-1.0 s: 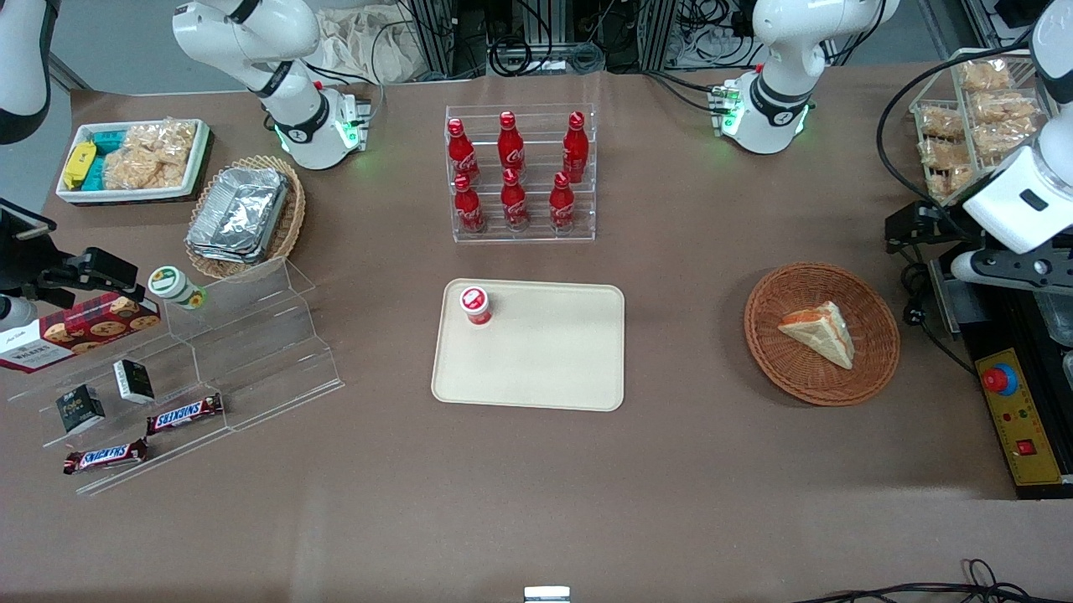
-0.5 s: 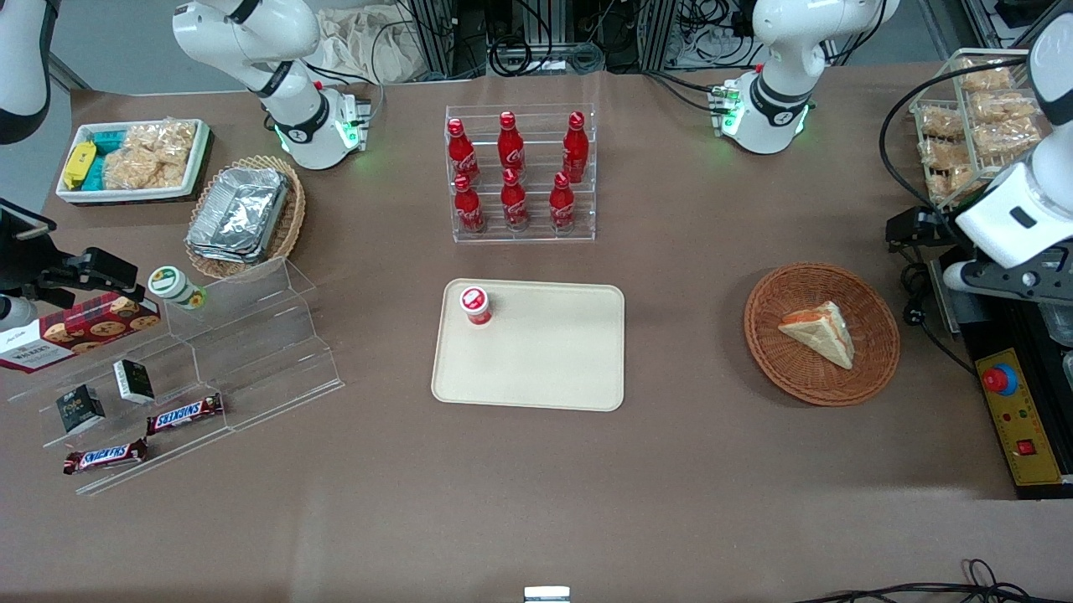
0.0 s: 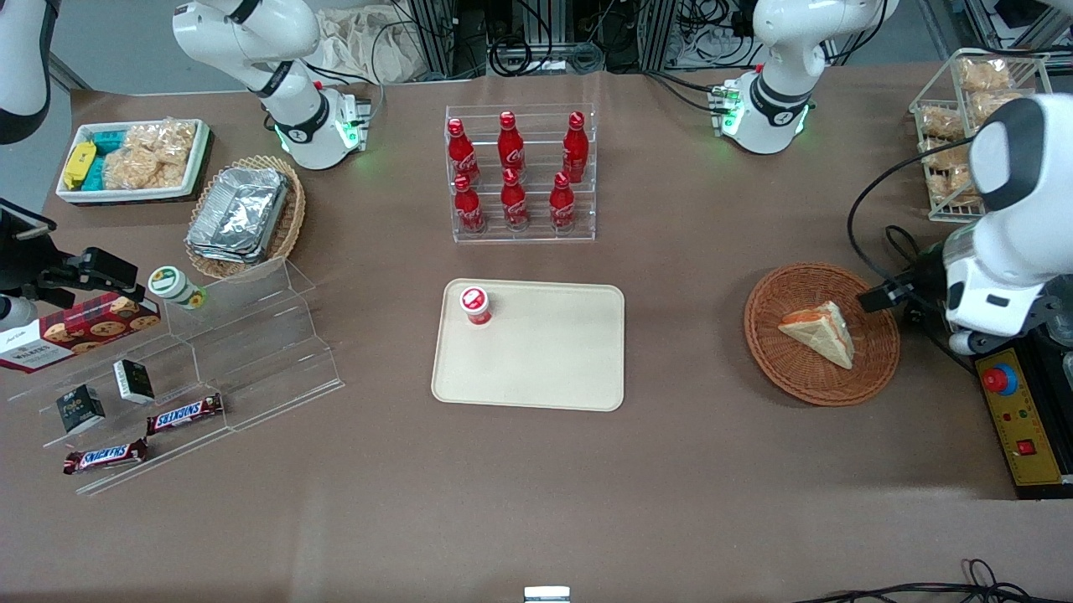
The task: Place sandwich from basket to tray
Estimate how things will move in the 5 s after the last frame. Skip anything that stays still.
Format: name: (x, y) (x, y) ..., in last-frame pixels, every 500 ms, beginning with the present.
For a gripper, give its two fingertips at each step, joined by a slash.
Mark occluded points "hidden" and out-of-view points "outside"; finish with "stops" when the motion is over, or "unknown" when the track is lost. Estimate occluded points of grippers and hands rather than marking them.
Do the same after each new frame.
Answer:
triangular sandwich: (820, 332) (820, 332) (820, 332) (820, 332) (832, 323) (847, 312) (778, 321) (676, 340) hidden hidden (583, 357)
gripper: (867, 309)/(916, 284) (832, 341)/(853, 302) (834, 352)/(848, 312) (821, 358)/(829, 326) (841, 345)/(847, 330) (888, 318)/(895, 308) (791, 318)/(801, 310) (611, 344)/(622, 343) (584, 346)/(594, 346) (571, 361)/(599, 360) (659, 365)/(714, 351)

